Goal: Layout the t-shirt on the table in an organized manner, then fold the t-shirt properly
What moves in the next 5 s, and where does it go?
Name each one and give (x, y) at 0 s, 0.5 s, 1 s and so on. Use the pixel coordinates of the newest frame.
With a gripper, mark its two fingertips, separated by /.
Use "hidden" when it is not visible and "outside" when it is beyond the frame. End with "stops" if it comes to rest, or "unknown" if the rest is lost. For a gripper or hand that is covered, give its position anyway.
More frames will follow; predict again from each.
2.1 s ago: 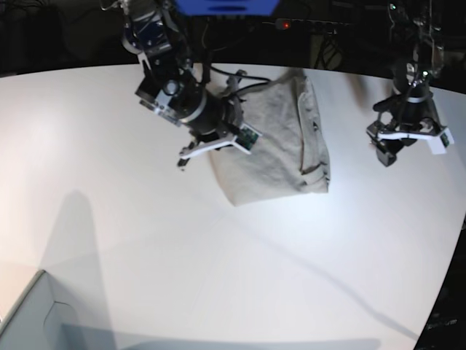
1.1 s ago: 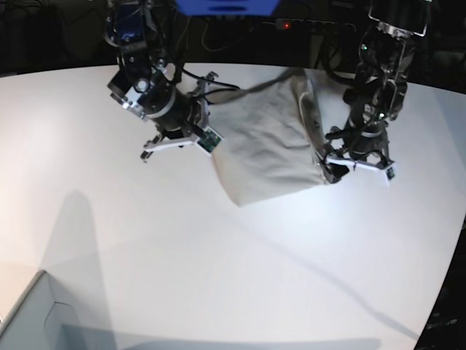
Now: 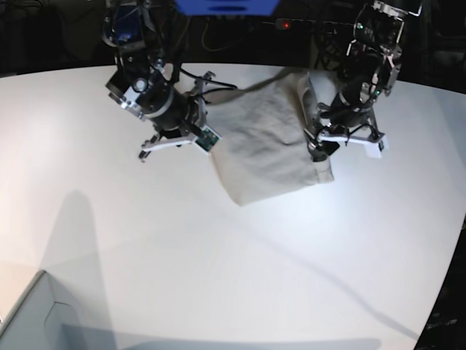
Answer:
grey t-shirt: (269, 136) (247, 141) (225, 146) (194, 143) (175, 132) (169, 130) stops
robot's left gripper: (337, 135)/(318, 152) (316, 147)/(301, 157) (264, 179)/(258, 178) (190, 200)/(186, 194) (168, 187)/(167, 180) (149, 183)/(148, 175) (151, 201)/(145, 170) (221, 301)/(197, 281) (307, 219)/(281, 207) (327, 193)/(302, 183) (333, 173)/(307, 163)
robot's right gripper: (203, 137)/(202, 138) (202, 137)/(202, 138) (146, 151)/(145, 152) (69, 139)/(68, 140) (55, 116)/(54, 117) (61, 114)/(60, 114) (55, 118)/(54, 118) (120, 117)/(119, 117) (146, 107)/(145, 107) (133, 124)/(132, 125) (183, 92)/(182, 93)

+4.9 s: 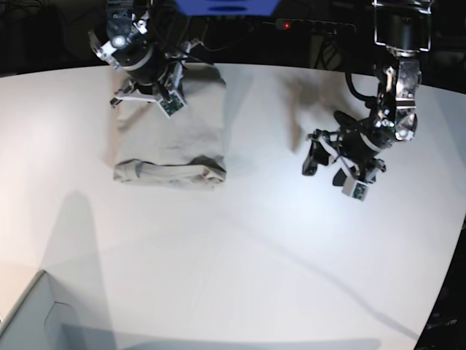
grey t-shirt: (170, 129) (170, 129) (170, 129) (170, 129) (169, 129) (167, 131) (162, 140) (162, 148) stops
robot's left gripper: (334, 180)/(308, 170) (322, 174)/(295, 161) (207, 157)/(206, 157) (200, 204)/(200, 204) (230, 245)/(230, 245) (184, 162)/(184, 162) (172, 168)/(172, 168) (179, 211)/(178, 211) (263, 263)/(263, 263) (376, 139)/(376, 139) (370, 5)/(370, 5)
robot's right gripper: (180, 97)/(179, 98) (184, 88)/(184, 89) (184, 89)/(183, 89) (184, 87)/(183, 87) (184, 88)/(183, 89) (184, 92)/(183, 93) (184, 92)/(183, 92) (184, 88)/(183, 88) (171, 102)/(170, 103) (113, 68)/(112, 69) outside

